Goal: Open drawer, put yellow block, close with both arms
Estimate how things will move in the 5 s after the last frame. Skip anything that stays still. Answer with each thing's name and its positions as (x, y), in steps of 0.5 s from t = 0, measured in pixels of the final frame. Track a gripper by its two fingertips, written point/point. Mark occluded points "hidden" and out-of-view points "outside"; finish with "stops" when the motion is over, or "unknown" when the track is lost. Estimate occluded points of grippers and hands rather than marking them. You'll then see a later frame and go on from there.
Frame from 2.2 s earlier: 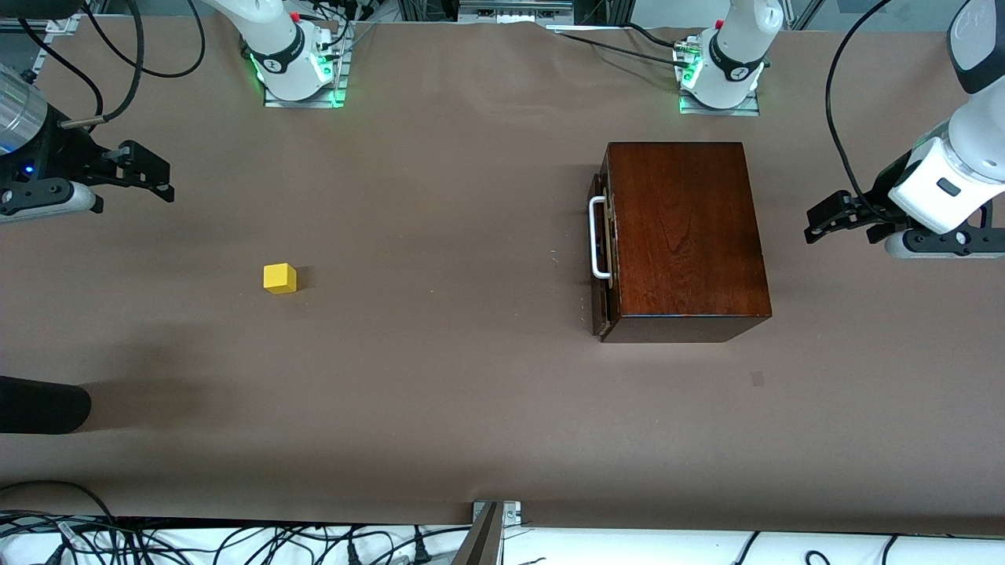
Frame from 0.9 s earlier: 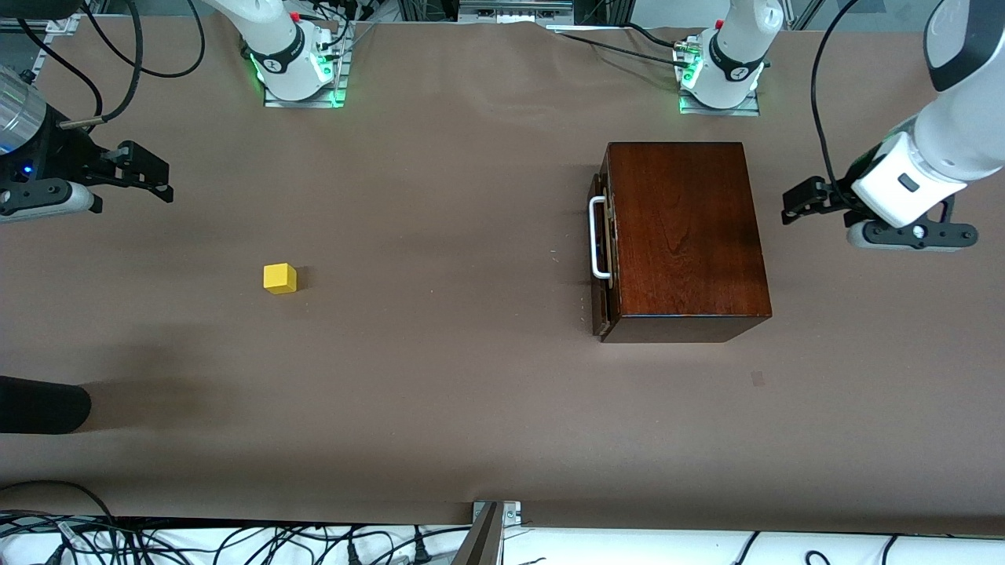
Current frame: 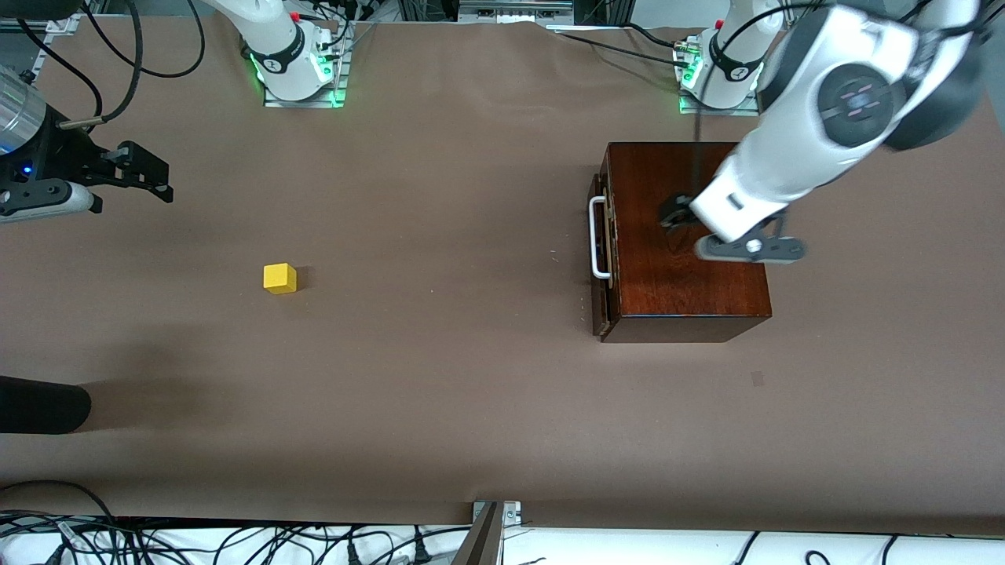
wooden drawer with white handle: (659, 240) (659, 240) (659, 240) (659, 240) (659, 240) (654, 240) (629, 240) (605, 240) stops
robot's left gripper: (667, 222)/(723, 225) (587, 229)/(638, 230) (564, 227)/(612, 226) (559, 229)/(605, 226) (554, 231)/(598, 230) (549, 238)/(592, 237) (522, 232)/(564, 230) (494, 234)/(537, 234) (488, 234)/(533, 233) (571, 229)/(626, 223) (719, 231)/(783, 233)
robot's right gripper: (103, 207)/(168, 197) (103, 207)/(168, 198) (103, 207)/(168, 197) (103, 207)/(168, 197) (103, 207)/(168, 197) (103, 207)/(168, 197) (103, 207)/(168, 197) (103, 207)/(168, 197) (103, 207)/(167, 198) (116, 225)/(179, 216) (249, 216)/(305, 193)

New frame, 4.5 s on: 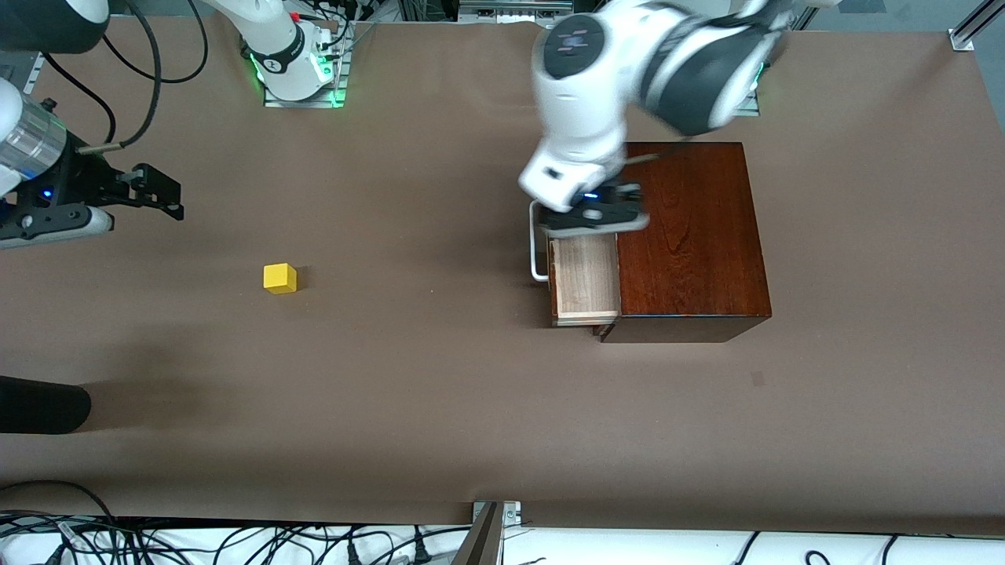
yellow block: (279, 278) (279, 278) (279, 278) (279, 278) (279, 278) (279, 278) (279, 278) (279, 278) (280, 279) (282, 281) (320, 289)
robot's left gripper: (569, 229)/(624, 223) (717, 231)/(781, 233) (809, 229)/(872, 230) (816, 212)/(876, 211) stops
robot's right gripper: (116, 224)/(179, 215) (245, 216)/(301, 194) (448, 192)/(483, 157) (412, 234)/(455, 201) (255, 257)/(311, 237) (212, 276)/(261, 268) (232, 269)/(275, 266) (253, 277)/(295, 274) (261, 280)/(298, 277) (267, 283)/(291, 280) (279, 297)/(306, 290)

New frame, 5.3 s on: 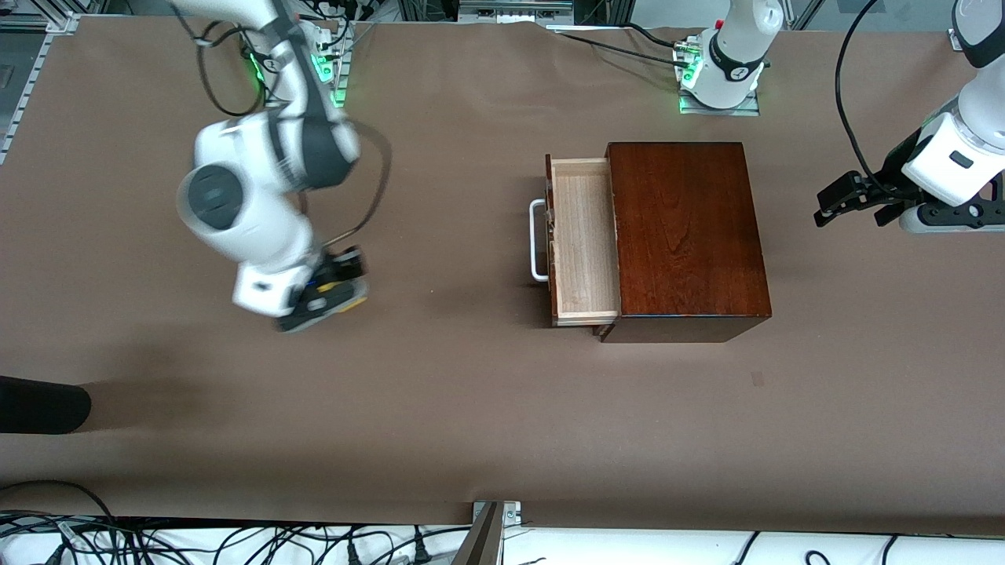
yellow block: (341, 293) (506, 242) (584, 184) (580, 199) (573, 217) (572, 231) stops
robot's left gripper: (821, 216)/(879, 216) (821, 216)/(879, 215) (821, 216)/(879, 215) (821, 216)/(879, 215) (821, 216)/(879, 215) (820, 216)/(879, 215) (819, 216)/(878, 215) (808, 207)/(867, 208) (739, 174)/(794, 203) (614, 155)/(642, 202) (521, 176)/(523, 225)
robot's right gripper: (331, 298)/(358, 284) (489, 248)/(508, 225) (582, 196)/(588, 173) (582, 210)/(581, 188) (573, 227)/(570, 205) (571, 247)/(569, 223) (560, 261)/(562, 220) (420, 318)/(452, 267) (165, 298)/(217, 262) (116, 195)/(177, 176) (107, 181)/(171, 170)

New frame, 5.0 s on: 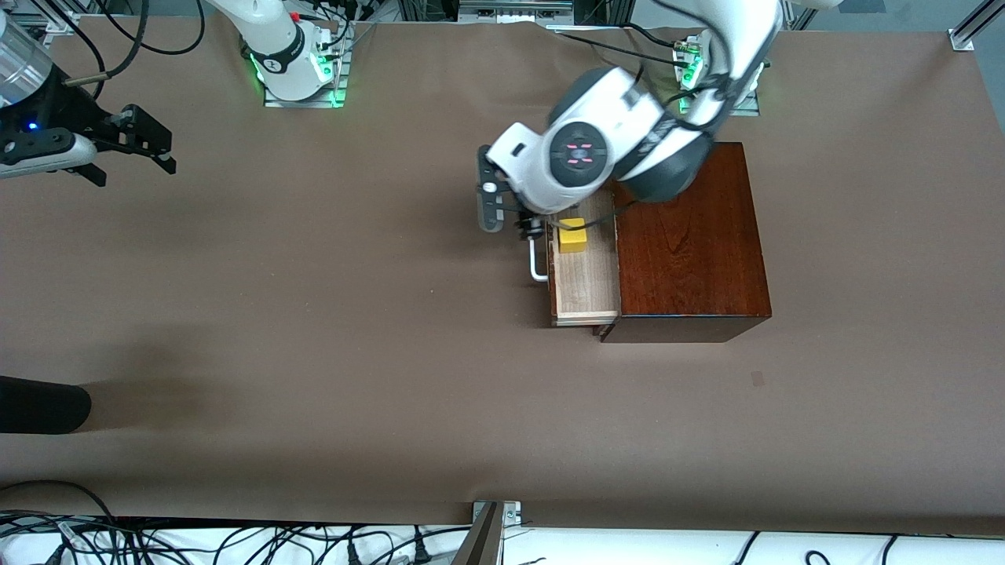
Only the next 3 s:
wooden drawer with white handle: (601, 240) (603, 240) (621, 240) (659, 240) stops
robot's left gripper: (523, 175)/(526, 223) (509, 202)/(501, 244) (553, 208)/(551, 252) (589, 214)/(591, 258) (591, 216)/(599, 266) (723, 242)/(756, 294) (818, 230)/(884, 254)
robot's right gripper: (108, 181)/(172, 170) (110, 188)/(174, 177) (110, 191)/(173, 180) (107, 197)/(171, 187) stops

